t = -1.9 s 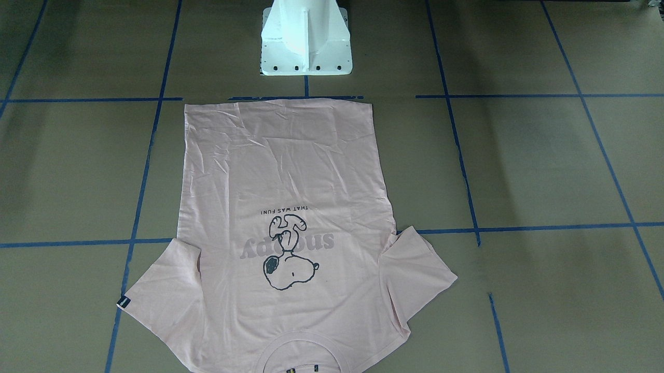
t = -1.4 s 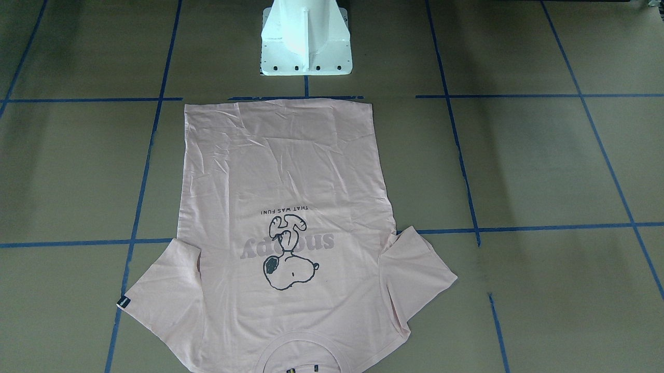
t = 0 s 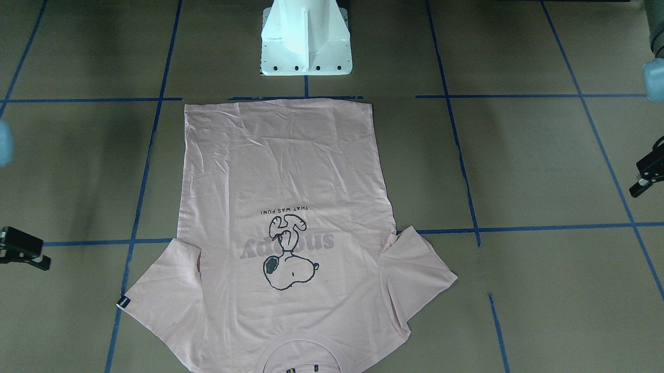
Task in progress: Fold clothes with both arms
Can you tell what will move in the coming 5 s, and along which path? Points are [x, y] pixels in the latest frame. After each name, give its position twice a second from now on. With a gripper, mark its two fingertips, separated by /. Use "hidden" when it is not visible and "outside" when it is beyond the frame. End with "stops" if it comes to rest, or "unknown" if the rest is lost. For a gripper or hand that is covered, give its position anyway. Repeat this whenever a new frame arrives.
robot's right gripper: [45, 267]/outside [117, 285]/[73, 296] [137, 289]/[95, 300] [138, 295]/[98, 305] [139, 299]/[102, 308] [133, 302]/[114, 307] [130, 308]/[129, 308] [158, 309]/[157, 310] [225, 294]/[224, 295] [277, 286]/[259, 292] [281, 283]/[239, 295]

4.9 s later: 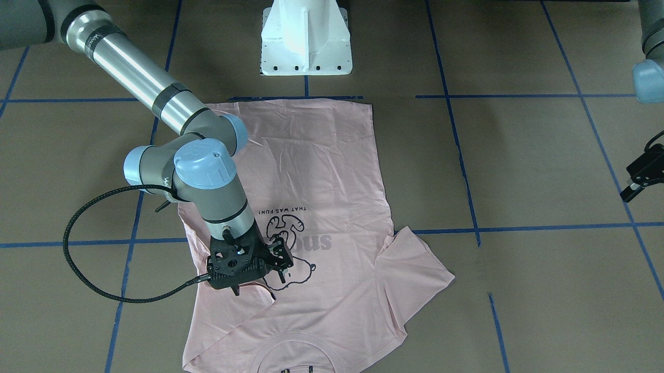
robot's left gripper: outside/[625, 200] outside/[624, 197] outside/[624, 196] outside/[623, 192] outside/[623, 192] outside/[623, 192] outside/[623, 192] outside/[623, 191] outside/[622, 192] [606, 210]/[563, 200] [565, 226]/[522, 219]
robot's right gripper: [283, 283]/[243, 294] [258, 288]/[215, 298] [241, 286]/[199, 295] [229, 285]/[201, 291] [222, 285]/[204, 289] [219, 284]/[218, 285] [232, 269]/[232, 269] [241, 245]/[235, 248] [252, 232]/[221, 243] [222, 219]/[178, 224] [159, 204]/[108, 210]

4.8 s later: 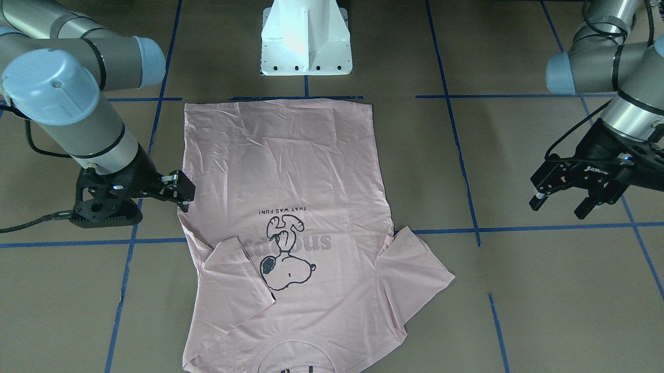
robot's left gripper: [577, 217]/[535, 209] [553, 240]/[509, 233] [523, 255]/[480, 249] [491, 253]/[450, 249] [464, 254]/[424, 253] [461, 270]/[422, 272] [463, 275]/[428, 277] [463, 278]/[431, 280] [459, 279]/[435, 281] [446, 281]/[446, 281] [437, 274]/[437, 274]
robot's right gripper: [186, 209]/[139, 212] [127, 198]/[75, 207] [79, 190]/[24, 200] [30, 183]/outside [14, 182]/outside [10, 181]/outside stops

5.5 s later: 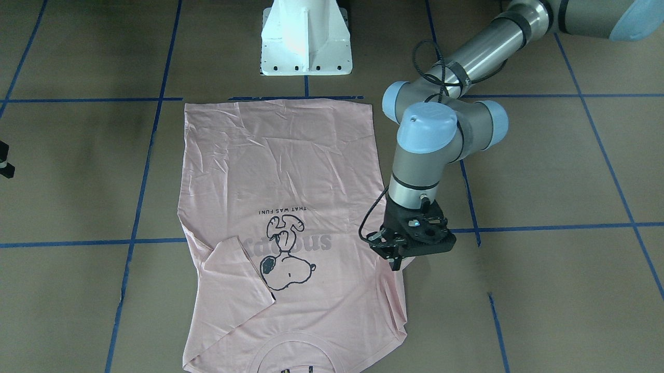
robot's left gripper: [397, 268]/[397, 268] [350, 282]/[350, 282] [326, 270]/[326, 270] [327, 268]/[309, 272] [341, 242]/[301, 249] [388, 176]/[348, 178] [392, 136]/[356, 137] [392, 121]/[357, 122] [397, 111]/[363, 111] [396, 108]/[361, 107] [394, 108]/[359, 106]
robot's right gripper: [10, 175]/outside [10, 171]/outside [10, 169]/outside [10, 169]/outside [11, 169]/outside [10, 165]/outside [26, 160]/outside [107, 143]/[63, 146] [187, 133]/[149, 133] [203, 123]/[169, 122] [208, 114]/[175, 112]

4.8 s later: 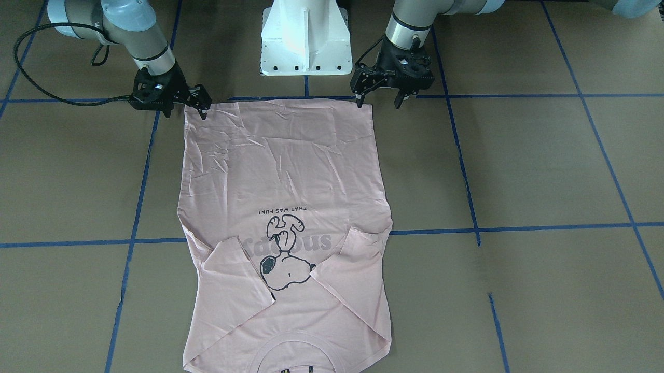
robot's left gripper: [394, 108]/[360, 106] [394, 108]/[359, 106] [394, 108]/[359, 107] [394, 108]/[359, 107] [394, 108]/[359, 107] [396, 109]/[361, 108] [396, 109]/[361, 108] [394, 108]/[360, 107] [377, 92]/[345, 94] [371, 101]/[341, 107] [368, 103]/[340, 109]
robot's right gripper: [204, 118]/[172, 117] [210, 111]/[177, 109] [208, 112]/[176, 110] [208, 112]/[179, 110] [206, 113]/[183, 111] [204, 112]/[188, 111] [197, 112]/[197, 112] [202, 110]/[201, 110] [204, 108]/[203, 108] [207, 106]/[206, 106] [210, 105]/[209, 105]

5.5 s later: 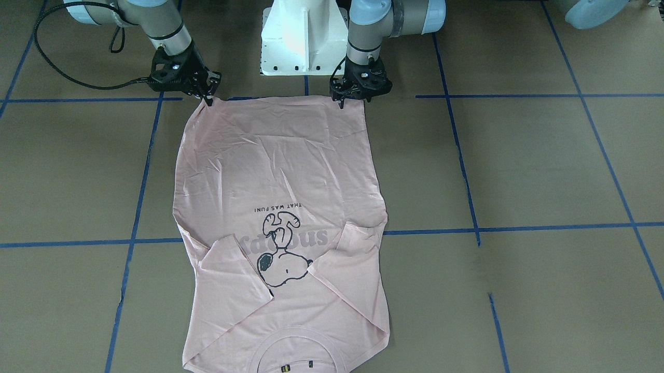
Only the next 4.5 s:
pink Snoopy T-shirt: [282, 236] [284, 234] [285, 232] [288, 223] [294, 199] [298, 190] [299, 201] [299, 218] [298, 230] [298, 238]
robot's left gripper: [366, 101]/[340, 106] [357, 103]/[348, 105] [353, 98]/[352, 98] [364, 85]/[363, 85] [369, 64]/[368, 64] [374, 52]/[373, 52] [386, 86]/[385, 86] [400, 134]/[399, 134] [413, 202]/[412, 202] [413, 232]/[412, 232]
robot's right gripper: [211, 105]/[210, 105] [211, 105]/[210, 105] [212, 102]/[211, 102] [219, 85]/[218, 85] [229, 57]/[228, 57] [233, 50]/[232, 50] [228, 89]/[228, 89] [215, 147]/[214, 147] [206, 209]/[205, 209] [185, 258]/[184, 258]

